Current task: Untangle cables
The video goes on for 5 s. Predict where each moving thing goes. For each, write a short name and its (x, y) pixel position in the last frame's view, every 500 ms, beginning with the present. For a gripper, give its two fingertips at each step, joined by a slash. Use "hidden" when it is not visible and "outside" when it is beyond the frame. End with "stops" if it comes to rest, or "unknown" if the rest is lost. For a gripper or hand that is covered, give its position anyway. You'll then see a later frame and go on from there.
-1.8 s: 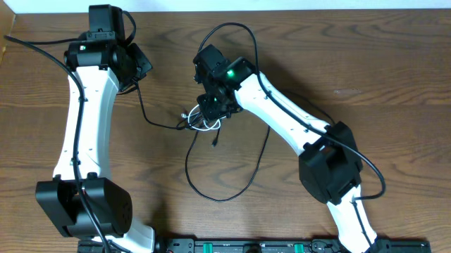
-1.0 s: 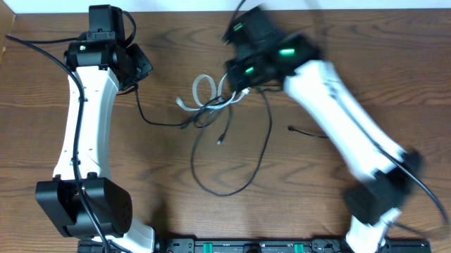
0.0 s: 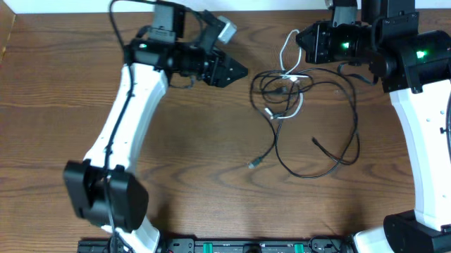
white USB cable: (290, 79) (290, 82) (293, 85) (278, 90) (254, 92) (249, 84) (234, 83) (232, 89) (230, 94) (228, 94) (226, 95)
long black cable: (316, 119) (315, 120) (315, 122) (300, 116) (278, 106) (274, 100) (254, 98) (254, 102) (254, 105) stops
short black USB cable: (275, 109) (271, 112) (273, 116) (263, 115) (248, 110) (247, 103) (235, 102) (236, 107) stops
robot's left gripper: (235, 61)/(247, 72) (258, 73)/(268, 82) (268, 81)/(276, 89) (252, 85)/(253, 85) (217, 80)/(218, 80) (226, 49)/(227, 49) (225, 50)/(226, 50) (221, 61)/(222, 61) stops
robot's right gripper: (297, 39)/(297, 39) (295, 42)/(295, 42) (293, 44)/(293, 44) (315, 32)/(315, 32) (428, 12)/(428, 12) (322, 42)/(345, 41) (263, 67)/(283, 60) (236, 78)/(251, 66) (244, 77)/(258, 68) (238, 76)/(250, 73) (246, 92)/(258, 95)

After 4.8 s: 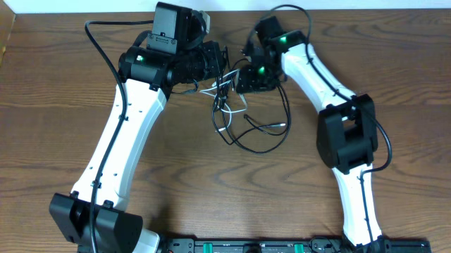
white USB cable: (226, 96) (226, 94) (228, 93) (229, 93) (249, 87) (278, 75) (258, 88) (229, 106) (223, 108) (217, 110) (214, 110)
long black cable: (252, 105) (252, 105) (252, 105) (252, 105) (254, 99) (254, 86) (238, 90) (231, 90) (223, 97) (215, 103) (210, 104)
short black USB cable: (236, 109) (236, 109) (236, 109) (236, 109) (240, 104) (243, 92) (229, 95) (221, 99) (213, 103) (205, 107) (202, 109)
robot's left gripper: (222, 62)/(224, 62) (222, 61)/(223, 61) (222, 61)/(223, 61) (220, 61)/(221, 60) (201, 65)/(203, 65) (175, 65)/(176, 65) (162, 63)/(163, 62) (196, 43)/(198, 43) (188, 36)/(189, 36) (153, 81)/(154, 80) (138, 92)/(139, 92)
robot's right gripper: (240, 91)/(253, 91) (237, 100)/(250, 102) (239, 111)/(252, 114) (249, 111)/(249, 111) (296, 56)/(296, 56) (436, 25)/(436, 25) outside (327, 43)/(347, 37) (259, 64)/(274, 56) (212, 88)/(225, 79) (194, 100)/(205, 90)

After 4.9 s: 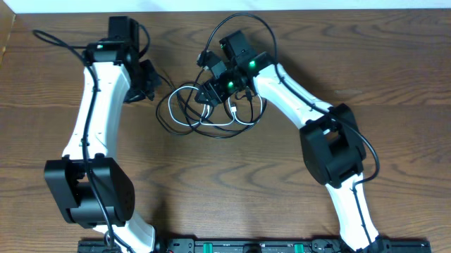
white USB cable: (214, 110) (213, 110) (221, 96) (239, 78) (272, 52) (341, 62) (408, 65) (439, 87) (441, 84) stops
long black cable: (210, 104) (209, 104) (214, 92) (219, 85) stops
short black USB cable: (202, 109) (202, 109) (215, 98) (224, 93) (229, 97) stops
robot's right gripper: (196, 99)/(208, 90) (192, 101)/(198, 95) (203, 91)/(203, 91) outside outside outside outside outside outside outside (359, 14)/(393, 19)

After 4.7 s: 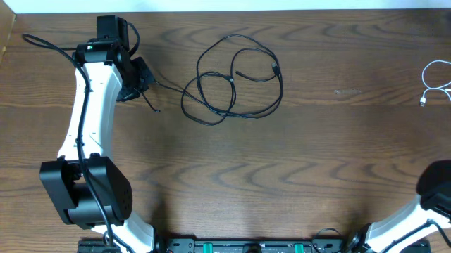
long black cable: (222, 86) (222, 86) (222, 86) (222, 86) (222, 86) (221, 86) (219, 85) (218, 82) (209, 74) (199, 73) (196, 68)
short black USB cable: (230, 98) (230, 98) (230, 98) (230, 98) (230, 98) (230, 98) (230, 98) (227, 96) (202, 93) (185, 96) (185, 86)
robot's left gripper: (140, 88)/(141, 87) (145, 86)/(146, 85) (140, 86)/(151, 81) (136, 88)/(156, 79) (145, 92)/(165, 86) (170, 87)/(189, 84) (200, 92)/(212, 90) (205, 93)/(206, 93) (195, 52)/(196, 52) (195, 11)/(196, 10) outside
robot's right gripper: (443, 9)/outside (324, 20)/(358, 20) (282, 49)/(313, 45) (267, 67)/(297, 63) (264, 77)/(293, 74) (263, 74)/(289, 71) (265, 80)/(291, 79) (265, 80)/(291, 79) (260, 77)/(283, 73) (261, 60)/(286, 47) (249, 72)/(272, 61)

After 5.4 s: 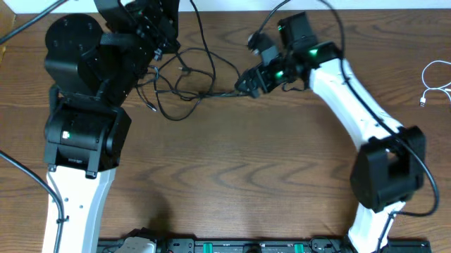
white USB cable: (440, 82) (440, 82) (440, 82) (440, 82) (440, 82) (441, 89) (443, 99) stops
long black cable: (192, 71) (189, 76) (190, 74) (230, 59) (259, 57) (259, 69) (253, 84) (252, 91) (253, 95) (251, 97) (248, 98)
short black USB cable: (183, 92) (183, 95) (184, 93) (237, 91) (313, 87) (329, 95) (331, 106) (320, 111) (307, 115) (304, 118) (304, 119)
robot's left gripper: outside (178, 3)/(179, 2) (178, 4)/(180, 4) (143, 20)/(144, 19) (44, 30)/(46, 29) outside (1, 42)/(2, 41) (56, 37)/(57, 36) (95, 42)/(96, 41) (107, 44)/(109, 44) (109, 50)/(110, 50)
robot's right gripper: (235, 88)/(255, 74) (225, 109)/(236, 92) (226, 114)/(229, 109) (282, 67)/(282, 67) (415, 47)/(415, 47) outside outside (443, 49)/(443, 49) (391, 29)/(391, 29) (369, 48)/(369, 48) (349, 60)/(376, 65)

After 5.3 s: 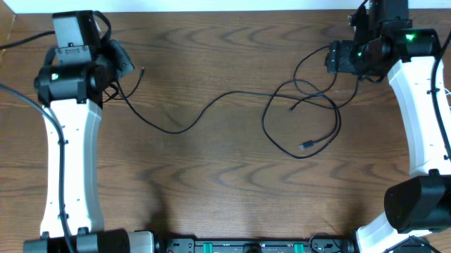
long black cable: (247, 98) (249, 98) (251, 97) (252, 97) (252, 97) (252, 97) (251, 94) (249, 90) stops
short black USB cable: (304, 119) (303, 119) (303, 119) (303, 119) (303, 119) (303, 119) (333, 110) (382, 96) (409, 84) (422, 74) (430, 67)
robot's right gripper: (330, 61)/(359, 65) (344, 63)/(376, 69) (269, 93)/(290, 94) (258, 108)/(277, 110) (258, 111)/(269, 112) (262, 113)/(268, 113) (269, 97)/(269, 97) outside outside outside outside

